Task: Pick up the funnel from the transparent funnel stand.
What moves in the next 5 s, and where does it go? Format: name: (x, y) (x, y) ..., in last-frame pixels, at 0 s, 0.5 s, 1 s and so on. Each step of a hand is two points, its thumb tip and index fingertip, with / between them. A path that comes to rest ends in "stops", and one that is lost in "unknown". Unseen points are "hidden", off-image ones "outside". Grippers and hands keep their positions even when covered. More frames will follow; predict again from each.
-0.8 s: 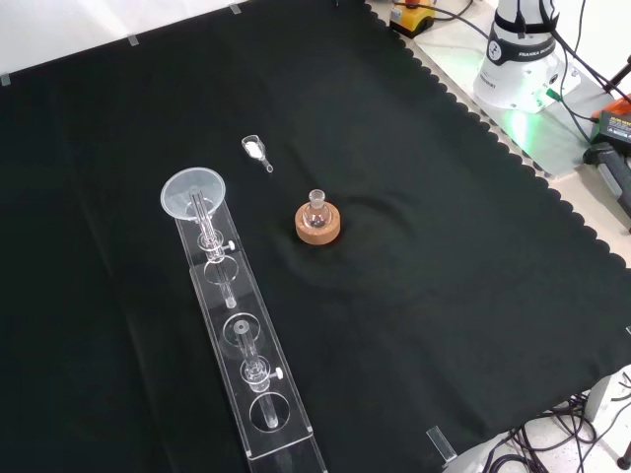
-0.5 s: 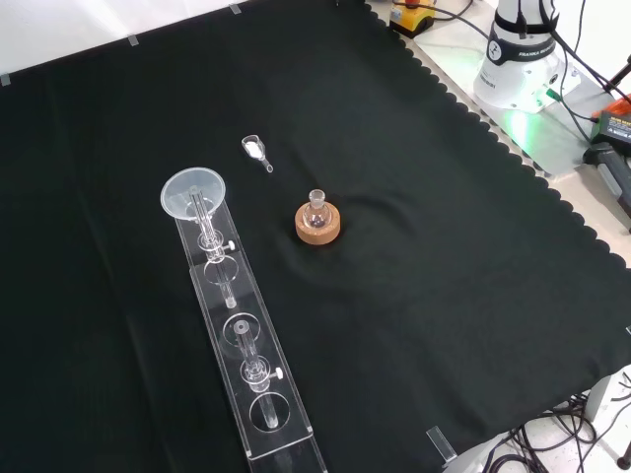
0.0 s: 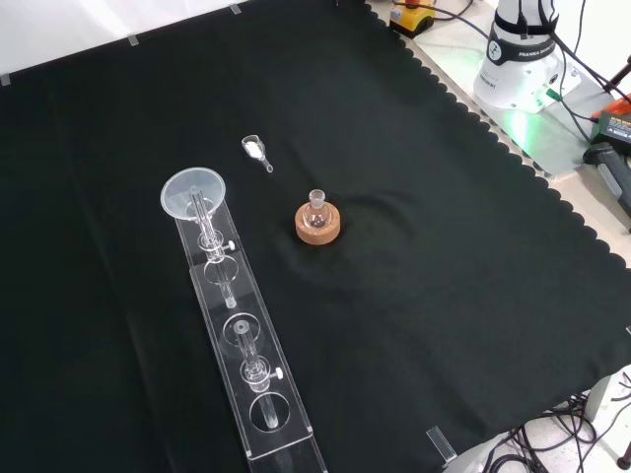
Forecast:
robot hand: outside outside outside (292, 37)/(202, 0) (265, 64)/(170, 27) (231, 96)/(130, 61) (208, 132)/(104, 100) (199, 168)/(95, 145) (199, 183)/(100, 169) (212, 192)/(117, 188) (225, 201)/(134, 205)

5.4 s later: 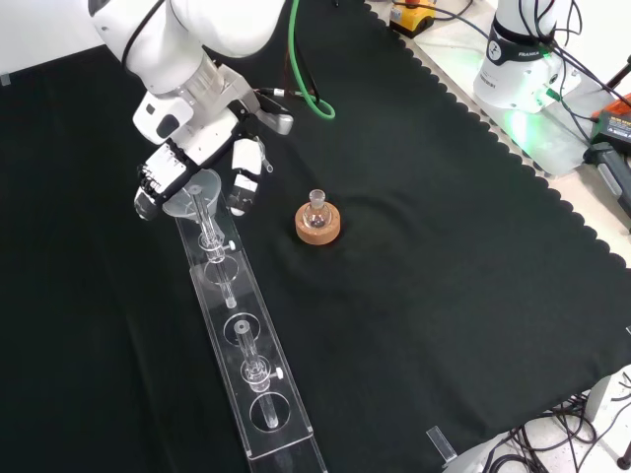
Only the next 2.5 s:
translucent plastic funnel: (194, 199) (200, 197) (223, 201) (215, 170) (207, 138) (200, 113)
robot hand: (237, 211)/(146, 215) (243, 225)/(158, 222) (253, 236)/(185, 217) (244, 203)/(174, 181) (234, 170)/(163, 146) (227, 143)/(154, 117)

